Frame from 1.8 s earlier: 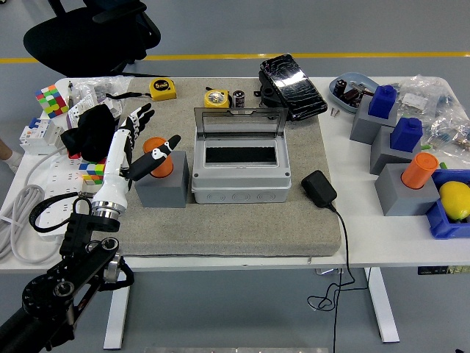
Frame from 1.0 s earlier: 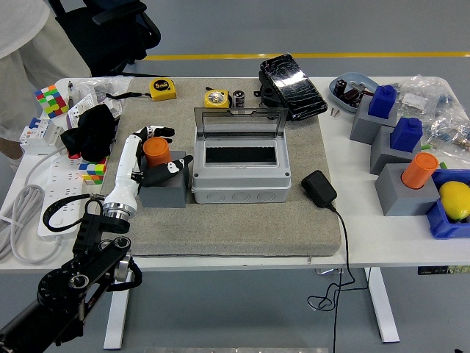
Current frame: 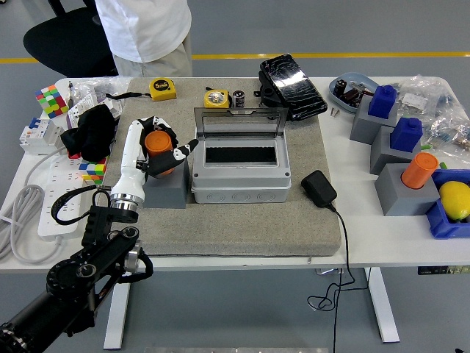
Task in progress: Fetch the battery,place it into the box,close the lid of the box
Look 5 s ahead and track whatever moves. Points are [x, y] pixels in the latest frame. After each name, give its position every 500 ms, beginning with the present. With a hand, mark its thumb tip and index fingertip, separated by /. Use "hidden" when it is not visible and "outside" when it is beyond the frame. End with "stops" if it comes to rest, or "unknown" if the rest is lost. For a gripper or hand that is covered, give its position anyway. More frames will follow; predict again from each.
orange cylindrical battery: [160, 153] [206, 135] [231, 140] [251, 143] [247, 145] [225, 155] [224, 154] [224, 154] [224, 155] [240, 151] [238, 156]
left robot hand: [198, 141]/[175, 135] [245, 148]/[225, 122] [258, 158]/[250, 128] [268, 166]/[271, 134] [273, 165]/[278, 135] [290, 166]/[290, 120] [289, 160]/[285, 111] [255, 166]/[246, 131] [248, 182]/[236, 152] [268, 177]/[257, 147] [293, 169]/[283, 140]
human hand on the left: outside outside outside outside outside outside outside [159, 25]/[155, 31] [159, 37]/[156, 44] [161, 40]/[158, 48] [160, 42]/[157, 50]
human hand on the right: outside outside outside outside outside [273, 90]/[291, 120] [272, 123]/[290, 152] [270, 128]/[289, 152] stops

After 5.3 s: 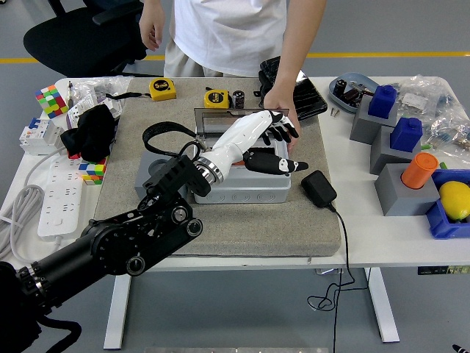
transparent box lid: [241, 122] [241, 122] [241, 122] [241, 125] [241, 137] [241, 149] stops
left robot hand: [308, 165]/[298, 136] [293, 147]/[281, 118] [268, 115]/[253, 79] [277, 145]/[265, 104] [276, 168]/[267, 128] [270, 166]/[260, 130] [224, 122]/[209, 94] [154, 102]/[138, 88] [127, 102]/[113, 93] [118, 98]/[105, 93] [114, 98]/[102, 93]
human hand on the left: [159, 43]/[156, 50] [160, 43]/[156, 50] [161, 43]/[157, 50] [160, 43]/[157, 51] [158, 43]/[155, 50] [146, 38]/[142, 45] [98, 25]/[93, 30] outside outside outside outside
human hand on the right: [269, 128]/[289, 152] [269, 128]/[290, 151] [269, 128]/[290, 153] [271, 127]/[290, 153] [271, 126]/[289, 153] [269, 127]/[289, 148] [214, 91]/[229, 107] outside outside outside outside

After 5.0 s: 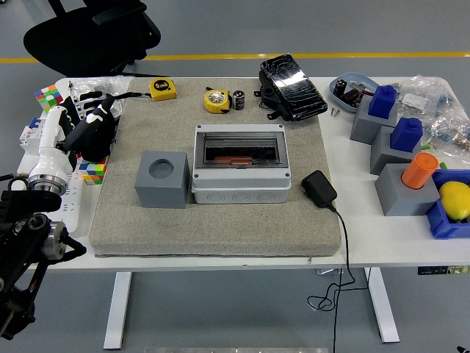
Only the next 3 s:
left robot hand: [114, 98]/[102, 93] [113, 97]/[102, 94] [115, 99]/[104, 95] [121, 104]/[110, 99] [123, 105]/[113, 100] [126, 107]/[117, 102] [128, 106]/[117, 101]

